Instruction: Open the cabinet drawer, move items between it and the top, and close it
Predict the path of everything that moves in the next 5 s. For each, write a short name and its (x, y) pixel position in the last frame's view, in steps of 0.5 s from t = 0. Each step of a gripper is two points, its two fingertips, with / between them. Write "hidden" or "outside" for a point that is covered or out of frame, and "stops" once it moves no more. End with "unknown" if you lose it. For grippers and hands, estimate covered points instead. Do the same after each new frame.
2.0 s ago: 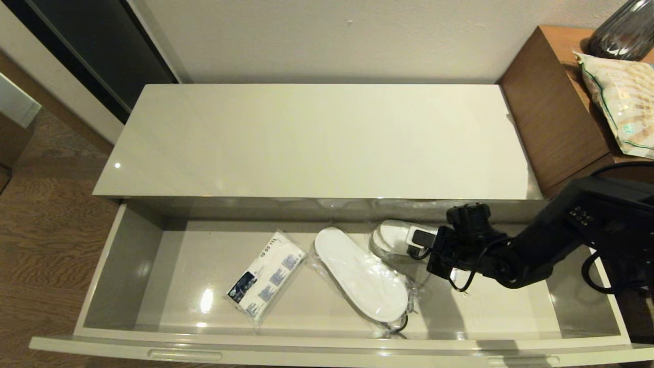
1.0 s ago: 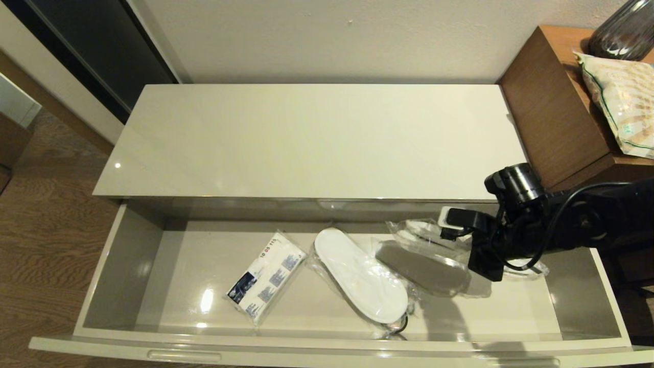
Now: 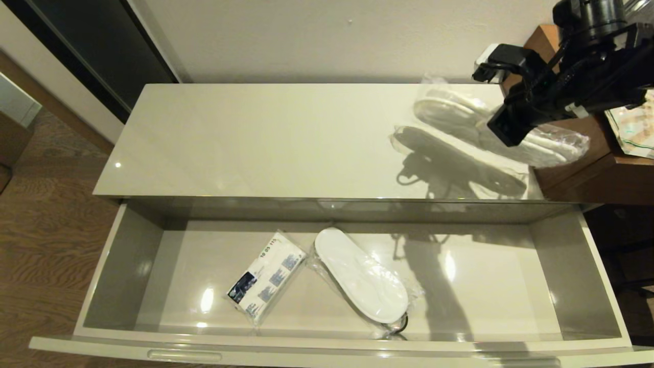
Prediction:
robot's right gripper: (485, 128)/(491, 121) (494, 137)/(500, 132) (481, 146)/(505, 124) (478, 132)/(510, 101) (486, 154)/(501, 137) (546, 173)/(547, 172) (638, 174)/(639, 173) outside outside outside outside

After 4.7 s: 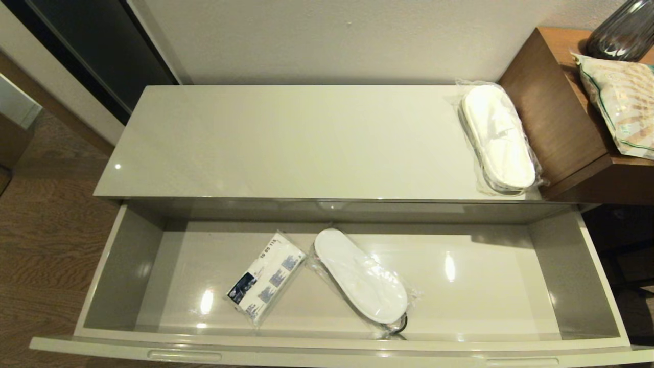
robot's left gripper: outside outside outside outside outside outside outside (52, 162)/(55, 164) (134, 213)/(142, 221) (177, 232)/(198, 260) (253, 227)/(282, 259)

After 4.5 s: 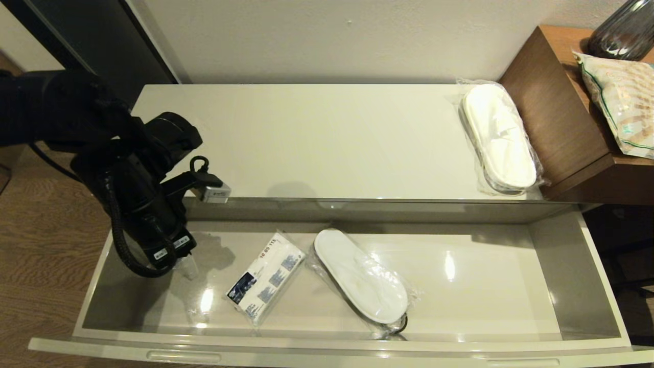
robot's left gripper: (180, 232)/(201, 261) (256, 227)/(287, 259) (247, 254)/(282, 291) (247, 251)/(284, 282) (267, 256)/(299, 286) (272, 240)/(303, 267) (266, 230)/(297, 255) (264, 234)/(296, 259) (262, 241)/(296, 260) (261, 249)/(293, 262) (269, 251)/(279, 255)

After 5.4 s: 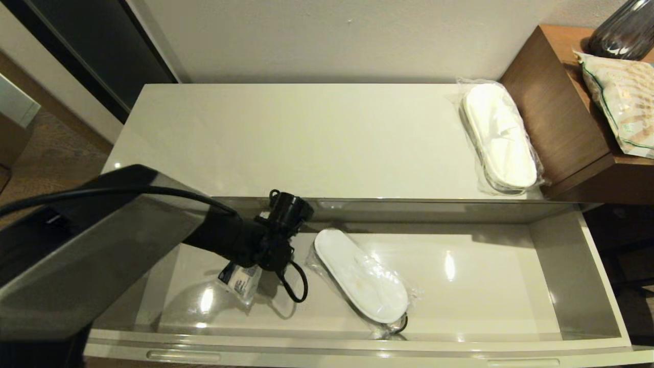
white and blue tissue pack: (256, 263) (240, 250) (223, 229) (231, 171) (226, 155) stops
robot's left gripper: (267, 225)/(273, 229) (248, 219)/(257, 225) (228, 172)/(240, 178) (243, 134)/(252, 139) (239, 128)/(258, 138) (224, 99)/(261, 119) (205, 86)/(256, 120) (98, 134)/(147, 163) (81, 244)/(85, 245) (187, 191)/(208, 196) (196, 149)/(239, 163)

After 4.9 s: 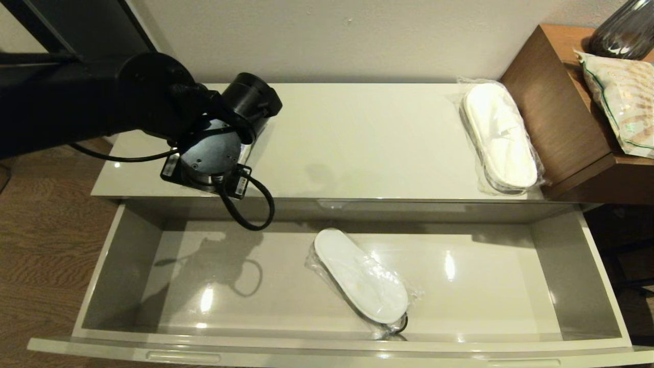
white and blue tissue pack: (224, 152) (223, 151) (223, 149) (222, 148) (220, 148) (218, 148) (212, 150) (202, 169) (212, 199) (228, 233) (243, 244)
robot's left gripper: (195, 159)/(236, 171) (202, 127)/(250, 146) (178, 141)/(228, 157) (181, 145)/(228, 162) (206, 131)/(246, 155) (213, 142)/(233, 153) (213, 138)/(225, 146) (200, 149)/(211, 154) (200, 178)/(209, 187) (229, 213)/(234, 225) (248, 253)/(252, 265)

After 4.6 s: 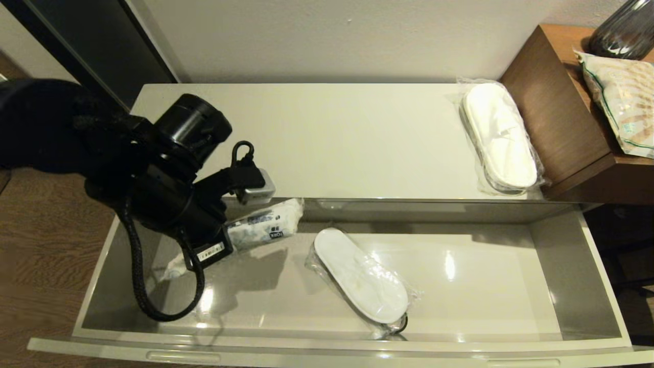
white and blue tissue pack: (231, 239) (246, 245) (261, 251) (271, 255) stops
robot's left gripper: (234, 221)/(239, 233) (251, 256)/(255, 268) (274, 242)/(278, 252) (272, 239)/(275, 247) (269, 239)/(276, 254) (266, 219)/(282, 247) (214, 170)/(235, 198) outside outside stops

